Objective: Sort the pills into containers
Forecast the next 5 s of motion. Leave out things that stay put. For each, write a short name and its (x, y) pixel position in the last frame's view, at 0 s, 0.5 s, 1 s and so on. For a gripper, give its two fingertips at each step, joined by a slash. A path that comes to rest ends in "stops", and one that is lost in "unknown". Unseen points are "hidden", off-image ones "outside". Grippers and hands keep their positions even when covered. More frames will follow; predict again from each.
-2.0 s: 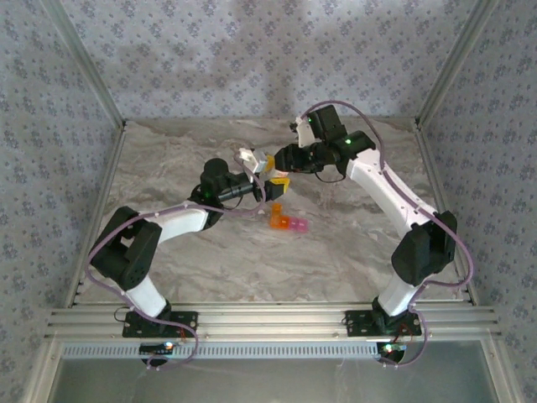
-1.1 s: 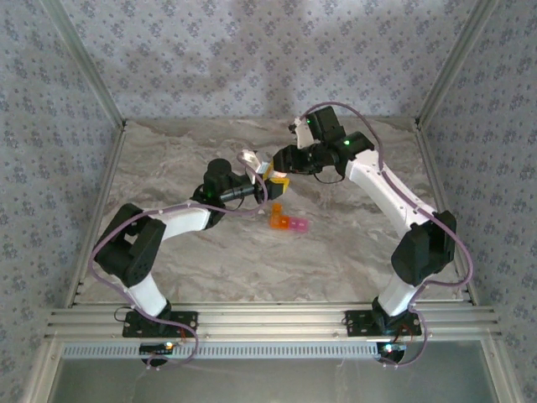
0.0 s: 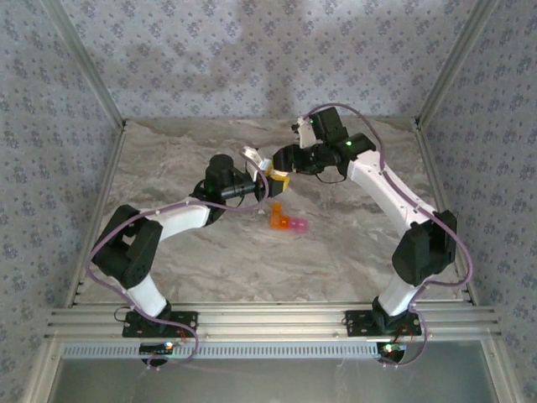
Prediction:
robot's right gripper: (274, 165)/(288, 167) (303, 144)/(322, 152) (297, 144)/(315, 155) (281, 149)/(297, 159) (275, 154)/(286, 162) (279, 157)/(286, 159) (288, 146)/(301, 153) (288, 142)/(304, 157) (276, 153)/(290, 165) (278, 155)/(285, 161) (281, 149)/(286, 152)

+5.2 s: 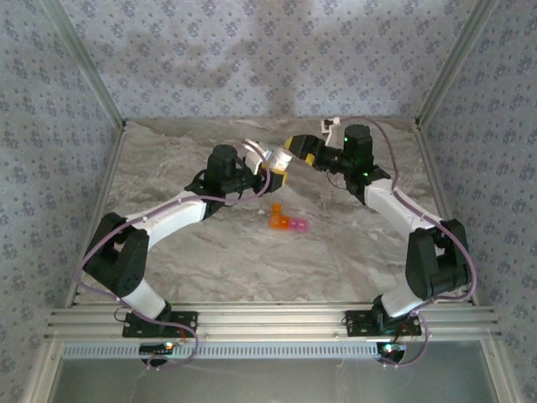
robot's right gripper: (286, 143)/(298, 151) (292, 145)/(306, 159) (278, 155)/(290, 166) (280, 157)/(285, 161) (285, 147)/(292, 155) (287, 148)/(301, 162) (278, 153)/(289, 164) (280, 155)/(286, 160) (286, 148)/(297, 156) (291, 144)/(304, 158) (278, 156)/(289, 165)

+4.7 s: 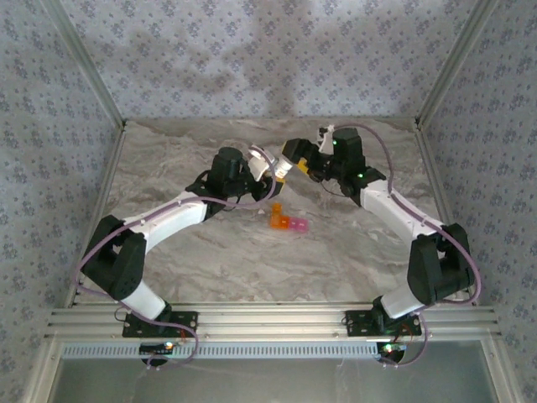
white pill bottle with orange label: (281, 170) (280, 172) (280, 170) (279, 168) (279, 166) (279, 165) (280, 168) (279, 167) (277, 165) (270, 176) (265, 186)
white bottle cap: (286, 162) (286, 164) (285, 163) (285, 160) (284, 157) (284, 158) hidden hidden (297, 157) hidden hidden
robot's left gripper: (275, 172)/(284, 181) (276, 173)/(284, 182) (277, 171)/(285, 179) (275, 168)/(283, 176) (275, 168)/(283, 176) (275, 168)/(283, 176) (276, 168)/(284, 176) (282, 171)/(288, 179) (277, 168)/(284, 175) (269, 177)/(277, 184) (263, 189)/(271, 195)
robot's right gripper: (282, 150)/(297, 163) (279, 157)/(286, 163) (281, 154)/(287, 159) (284, 151)/(295, 161) (285, 150)/(297, 161) (277, 149)/(288, 159) (280, 150)/(285, 154) (286, 153)/(290, 154) (293, 151)/(297, 152) (313, 171)/(320, 174) (328, 196)/(337, 198)

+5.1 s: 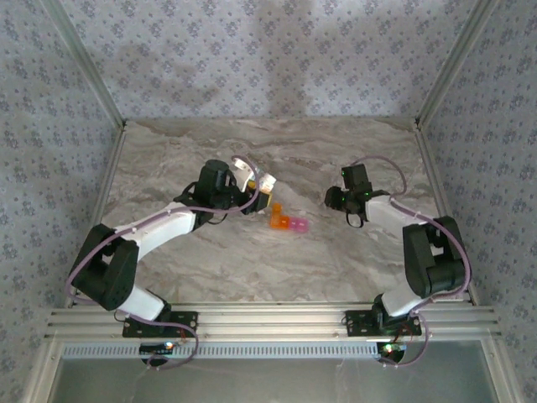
white pill bottle with orange label: (264, 187) (265, 192) (263, 203) (257, 214) (260, 218) (262, 221) (265, 225) stops
robot's left gripper: (262, 190)/(270, 196) (263, 196)/(271, 202) (259, 208)/(268, 214) (252, 217)/(261, 224) (253, 224)/(262, 230) (256, 228)/(265, 234) stops
robot's right gripper: (330, 198)/(340, 200) (329, 205)/(341, 208) (323, 201)/(341, 206) (302, 207)/(321, 209) (298, 217)/(317, 218) (297, 223)/(317, 223) stops

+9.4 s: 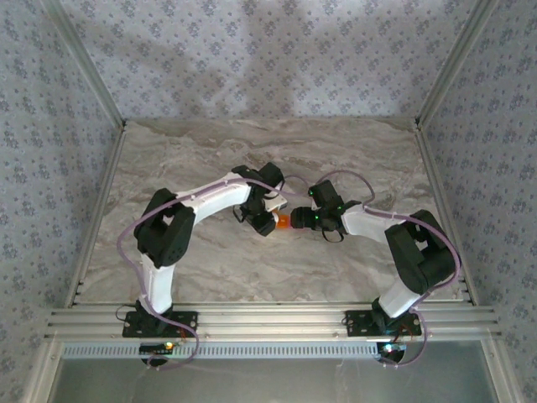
white pill bottle with orange label: (267, 222) (266, 221) (266, 220) (265, 216) (267, 202) (268, 187) (267, 177) (277, 175) stops
robot's left gripper: (257, 224)/(265, 232) (254, 223)/(263, 231) (257, 225)/(265, 232) (257, 218)/(266, 226) (261, 203)/(270, 212) (265, 187)/(274, 196) (262, 175)/(272, 184) (272, 172)/(282, 182) (277, 170)/(285, 181) (276, 173)/(285, 184) (274, 176)/(282, 186)
robot's right gripper: (295, 221)/(315, 222) (295, 220)/(315, 222) (295, 220)/(315, 222) (296, 217)/(317, 219) (303, 200)/(329, 203) (324, 189)/(353, 194) (337, 182)/(367, 187) (337, 182)/(368, 187) (330, 191)/(358, 198) (327, 198)/(350, 203) (326, 207)/(345, 209)

